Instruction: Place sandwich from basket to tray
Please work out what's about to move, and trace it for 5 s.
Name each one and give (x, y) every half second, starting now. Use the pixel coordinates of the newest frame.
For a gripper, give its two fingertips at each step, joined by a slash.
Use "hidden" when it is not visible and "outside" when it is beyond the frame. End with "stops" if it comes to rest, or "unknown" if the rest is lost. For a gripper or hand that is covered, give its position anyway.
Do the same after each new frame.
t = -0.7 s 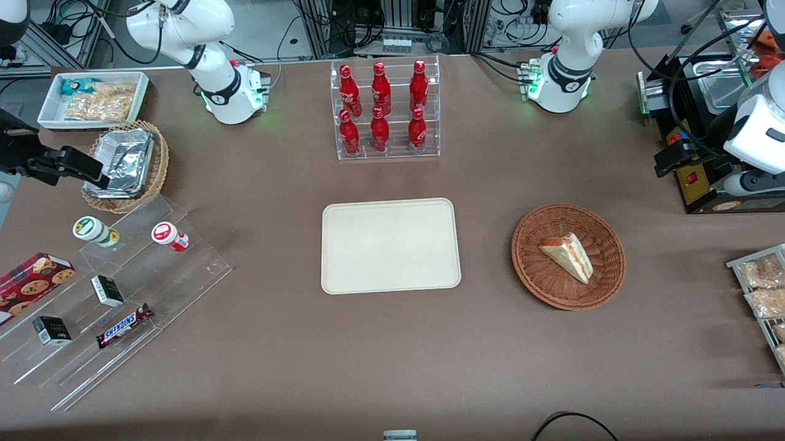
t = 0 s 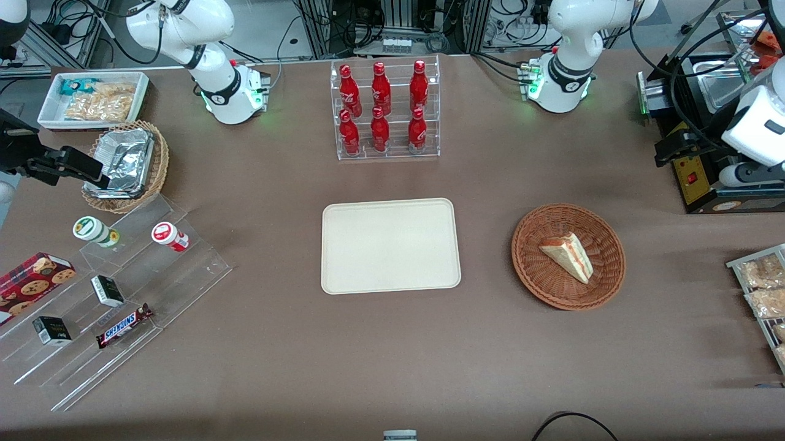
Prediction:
triangular sandwich: (568, 256) (568, 256) (568, 256) (568, 256) (571, 255) (577, 251) (584, 248) (543, 245) (466, 243) (409, 242) (392, 242)
gripper: (659, 162)/(710, 156) (624, 208)/(668, 202) (582, 235)/(611, 216) (566, 247)/(584, 222) (558, 252)/(575, 226) (557, 254)/(571, 234) (571, 244)/(574, 239) (536, 220)/(541, 217) (446, 213)/(452, 211) (404, 221)/(409, 220) (392, 224)/(397, 224)

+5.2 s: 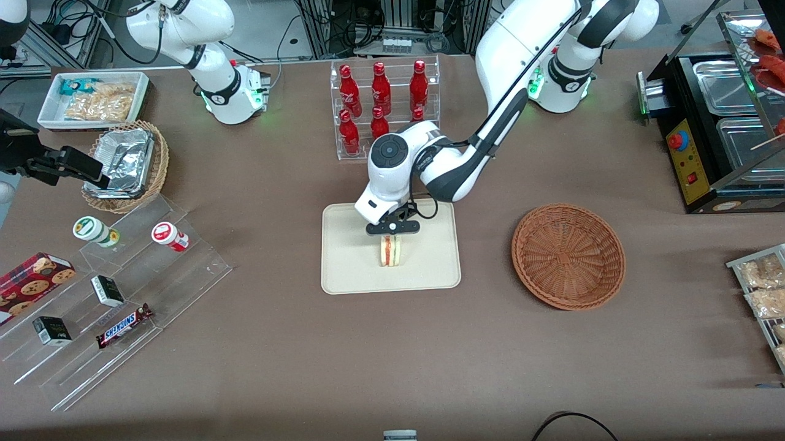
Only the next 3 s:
gripper: (389, 223)/(394, 223) (388, 225)/(396, 224) (385, 227)/(417, 220) (468, 213)/(505, 192) (567, 199)/(606, 176) (628, 162)/(676, 148) (653, 151)/(703, 140)

